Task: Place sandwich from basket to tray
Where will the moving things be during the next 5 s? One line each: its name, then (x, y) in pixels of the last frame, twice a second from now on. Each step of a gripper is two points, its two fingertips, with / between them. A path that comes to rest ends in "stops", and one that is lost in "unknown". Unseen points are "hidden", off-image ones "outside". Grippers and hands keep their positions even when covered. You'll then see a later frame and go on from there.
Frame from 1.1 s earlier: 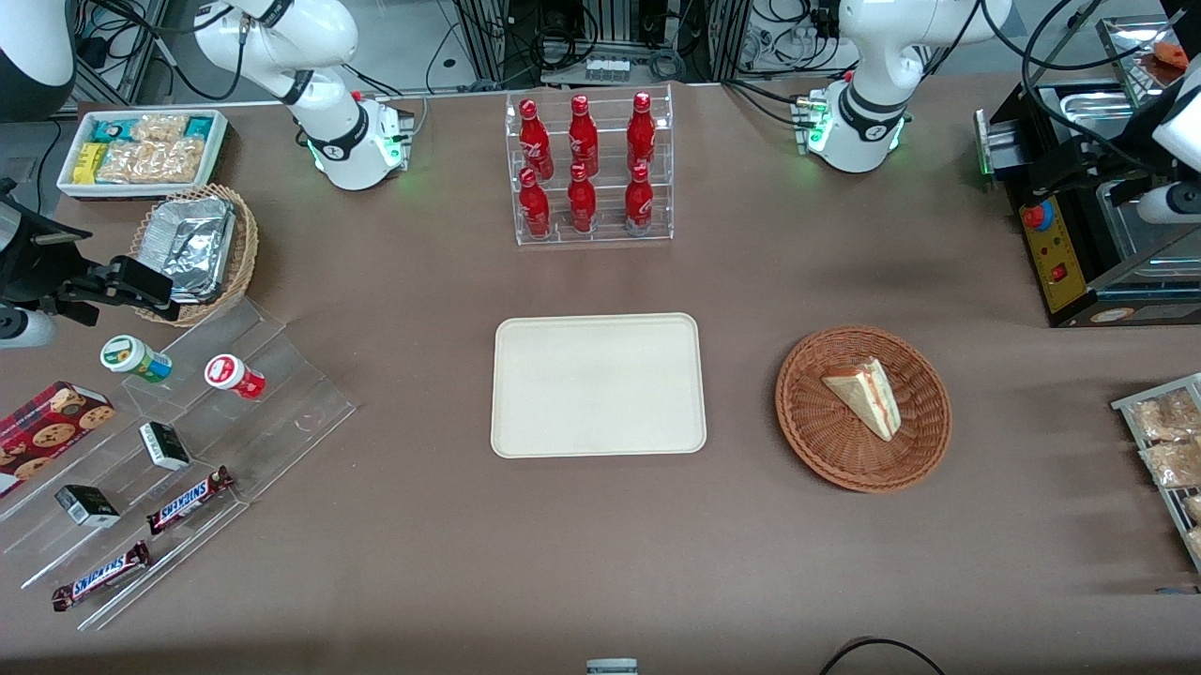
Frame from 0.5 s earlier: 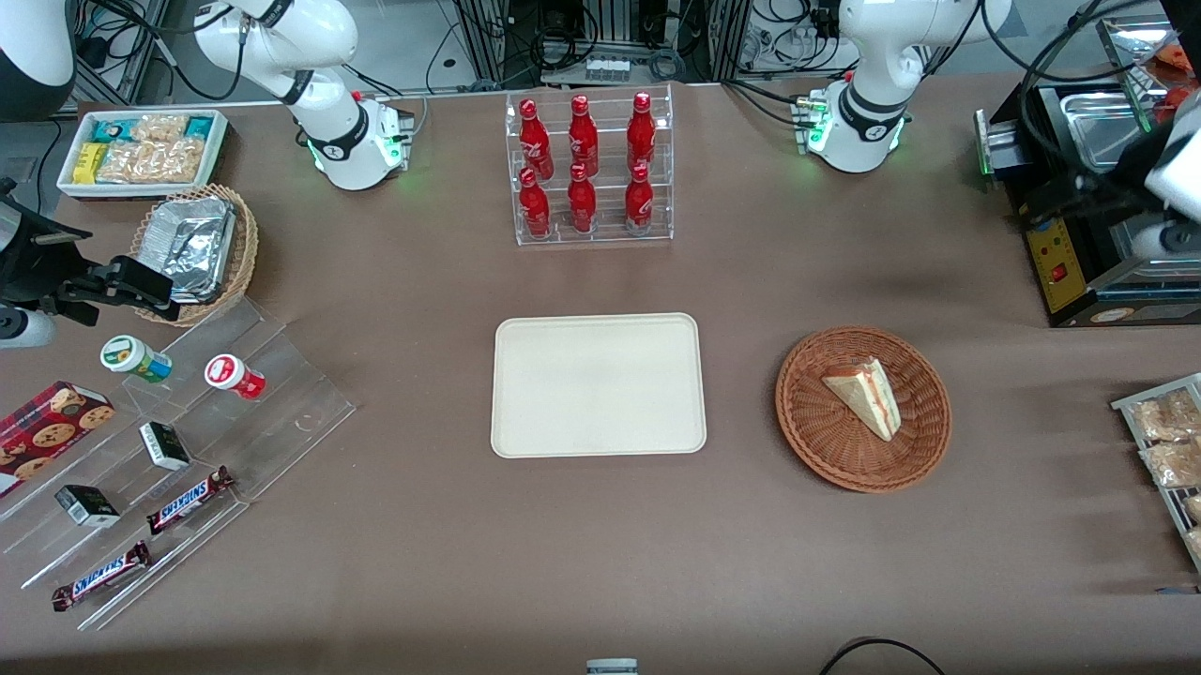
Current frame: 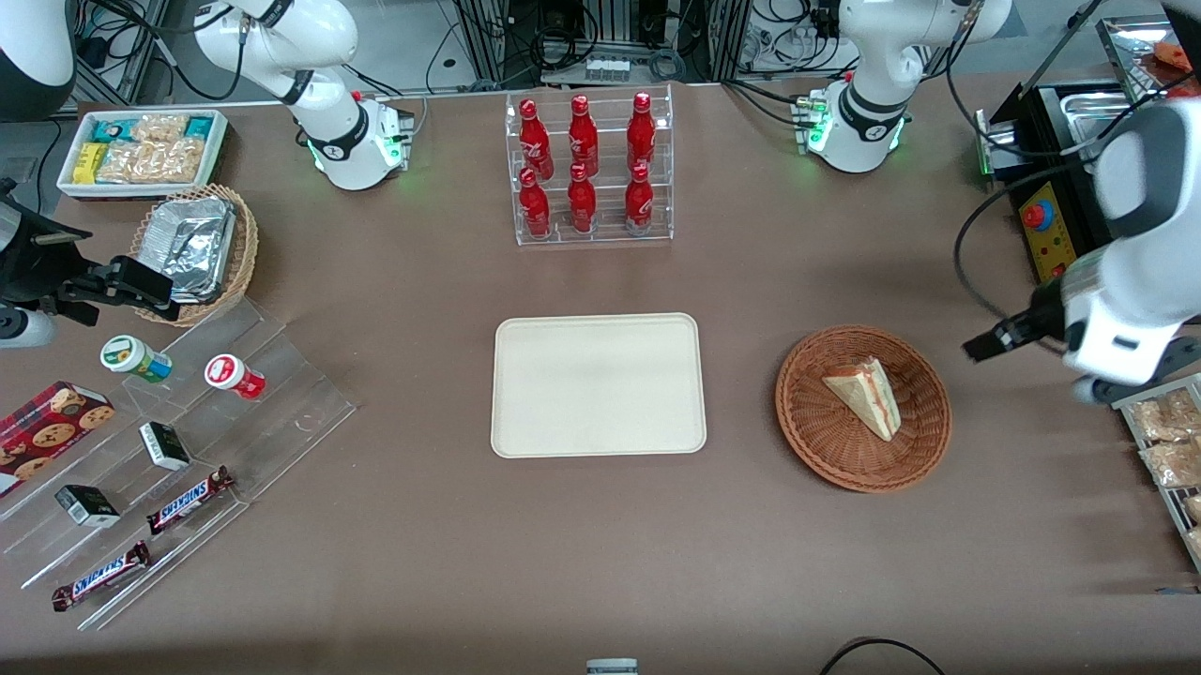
wrapped triangular sandwich: (865, 396) (865, 396) (865, 396) (865, 396) (868, 388) (873, 375) (826, 372) (699, 382) (637, 385) (611, 383) (600, 383)
gripper: (969, 352)/(1025, 322) (891, 405)/(932, 367) (868, 409)/(903, 373) (861, 405)/(894, 370) (849, 397)/(871, 374) (868, 377)/(879, 367) (817, 338)/(826, 334) (676, 352)/(685, 349) (604, 361)/(612, 360) (596, 363)/(604, 362) (580, 365)/(616, 362)

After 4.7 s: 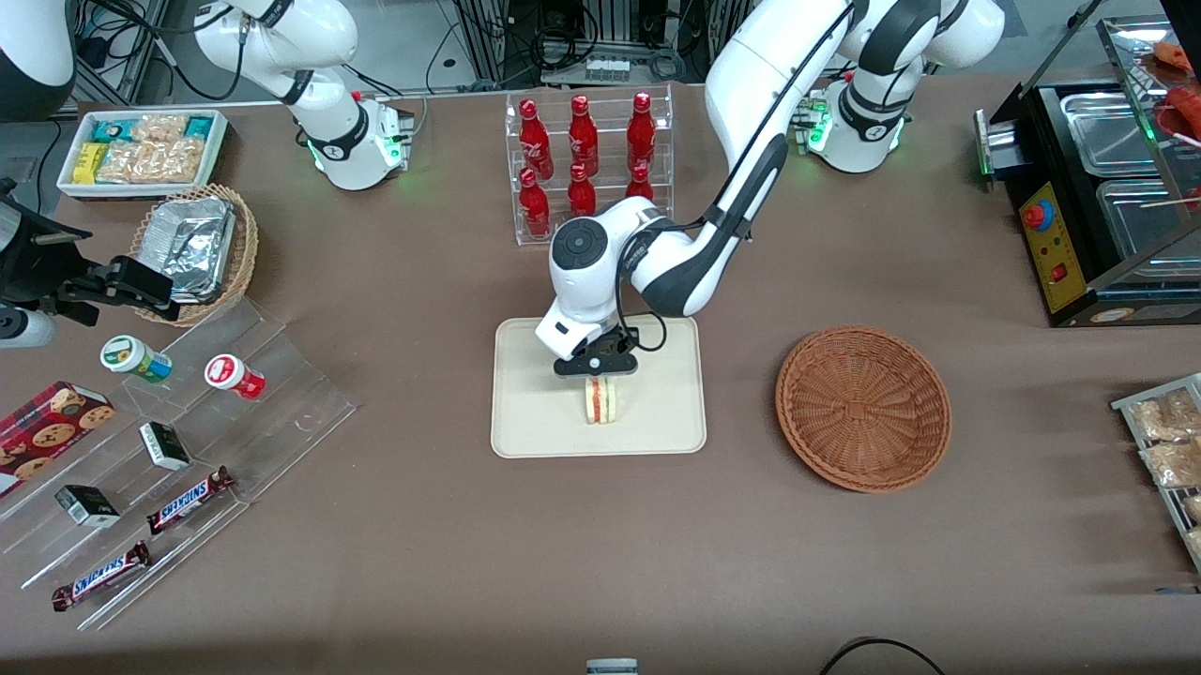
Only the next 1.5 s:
gripper: (594, 363)/(609, 362) (579, 355)/(630, 349) (734, 329)/(797, 300) (955, 302)/(1027, 280)

